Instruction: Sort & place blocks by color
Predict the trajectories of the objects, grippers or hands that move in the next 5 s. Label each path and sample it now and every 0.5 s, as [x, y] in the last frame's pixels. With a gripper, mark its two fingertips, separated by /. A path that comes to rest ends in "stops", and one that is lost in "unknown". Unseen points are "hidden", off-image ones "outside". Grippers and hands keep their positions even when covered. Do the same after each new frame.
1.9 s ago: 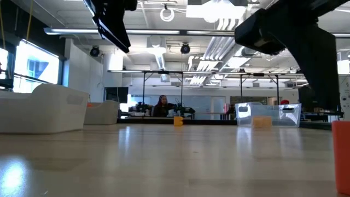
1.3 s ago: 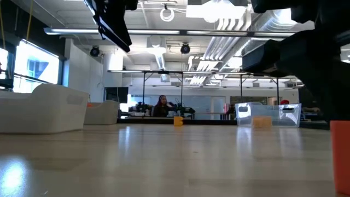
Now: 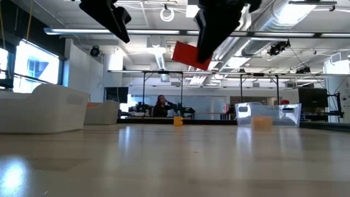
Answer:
red-orange block: [192, 55] [159, 39] [146, 28] [144, 27] [141, 30] [138, 33] [118, 59] [104, 74] [100, 91] [97, 108] hidden
robot's left gripper: [128, 42]/[120, 36] [141, 27]/[133, 19] [143, 28]/[138, 21] [142, 27]/[138, 23] [141, 26]/[139, 24] [135, 33]/[133, 31] [115, 57]/[114, 58] [103, 70]/[103, 71] [99, 86]/[100, 88] [100, 91]/[102, 94] [97, 84]/[100, 84]
robot's right gripper: [200, 63]/[198, 62] [164, 46]/[164, 46] [149, 36]/[150, 36] [146, 33]/[148, 34] [146, 34]/[148, 35] [147, 35]/[149, 35] [151, 39]/[154, 39] [153, 41]/[155, 41] [153, 42]/[156, 42] [154, 43]/[157, 43] [166, 55]/[170, 54]

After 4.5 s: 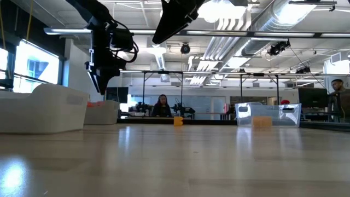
robot's left gripper: [100, 91]/[102, 94] [97, 84]/[100, 84] [88, 67]/[91, 62] [71, 55]/[72, 46] [42, 47]/[42, 35] outside outside outside outside outside outside
robot's right gripper: [154, 43]/[157, 43] [166, 55]/[170, 54] [172, 62]/[176, 61] [172, 63]/[176, 61] [172, 63]/[176, 62] [175, 65]/[179, 63] [174, 65]/[178, 63] [173, 64]/[178, 63] [173, 64]/[177, 63] [172, 65]/[176, 64] [168, 57]/[167, 61]

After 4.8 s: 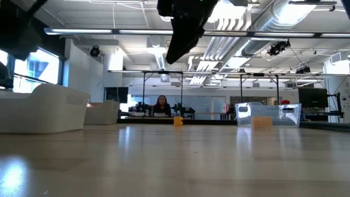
yellow-orange block: hidden hidden hidden [110, 51] [123, 49] [135, 39] [151, 28] [159, 28] [176, 39] [199, 51] [219, 63]
robot's left gripper: outside [34, 98]/[22, 95] [89, 74]/[82, 69] [106, 70]/[99, 64] [128, 59]/[122, 52] [132, 53]/[125, 43] [150, 39]/[144, 29] [159, 37]/[152, 25] [163, 57]/[159, 45] [160, 72]/[160, 67] [155, 75]/[158, 74]
robot's right gripper: [168, 61]/[169, 63] [169, 56]/[167, 59] [174, 55]/[166, 56] [166, 46]/[157, 44] [164, 40]/[155, 38] [157, 28]/[148, 22] [154, 27]/[147, 22] [157, 30]/[154, 28] [171, 43]/[169, 41] [195, 54]/[193, 52] [218, 67]/[218, 64]

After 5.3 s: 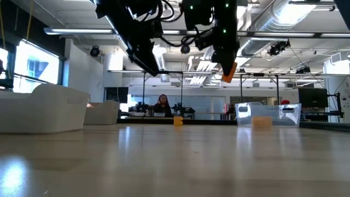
yellow-orange block: [230, 72] [246, 80] [261, 89] [269, 95] [268, 98] [271, 108] [275, 121] stops
robot's left gripper: [156, 75]/[158, 73] [157, 75]/[158, 73] [158, 73]/[160, 70] [159, 70]/[161, 66] [158, 71]/[161, 66] [159, 70]/[162, 66] [162, 68]/[163, 65] [162, 68]/[162, 66] [161, 69]/[161, 67] stops
robot's right gripper: [227, 75]/[227, 73] [245, 84]/[246, 82] [260, 92]/[262, 91] [268, 98]/[270, 98] [267, 101]/[269, 101] [264, 101]/[268, 101] [267, 92]/[273, 92] [255, 68]/[259, 70] [254, 48]/[252, 56] [314, 61]/[300, 67] outside

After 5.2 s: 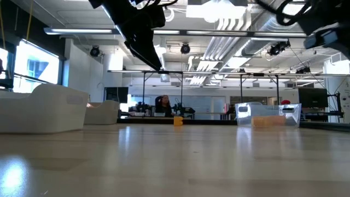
dark red block: hidden hidden hidden hidden hidden hidden [263, 70] [236, 41] [214, 33] [205, 30] [199, 28]
robot's left gripper: [159, 70]/[160, 68] [160, 69]/[161, 67] [164, 66]/[165, 64] [164, 66]/[165, 64] [166, 65]/[167, 63] [176, 55]/[177, 54] [177, 54]/[176, 53] [183, 47]/[183, 44] [193, 32]/[194, 27] [194, 28]/[196, 23] [195, 26]/[196, 24]
robot's right gripper: outside outside outside outside outside outside [265, 85]/[264, 84] [236, 51]/[236, 51] [212, 42]/[211, 41] [198, 38]/[198, 37] [193, 34]/[193, 34]

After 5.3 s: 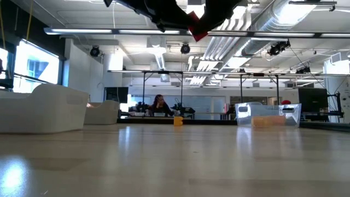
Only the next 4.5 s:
dark red block: [196, 27] [171, 44] [127, 56] [78, 71] [43, 86] hidden hidden hidden hidden hidden
robot's left gripper: [195, 28]/[195, 26] [175, 52]/[175, 51] [130, 56]/[129, 56] [79, 70]/[77, 70] [44, 84]/[41, 84] [21, 91]/[17, 92] [24, 91]/[19, 92] [23, 92]/[18, 92] [33, 91]/[29, 92] [38, 90]/[34, 92]
robot's right gripper: [192, 34]/[192, 36] [192, 37]/[194, 40] [191, 43]/[195, 45] [180, 33]/[186, 37] [172, 45]/[179, 48] [174, 74]/[183, 76] [173, 77]/[181, 81] [169, 77]/[178, 80] [173, 94]/[183, 96] [172, 109]/[182, 113]

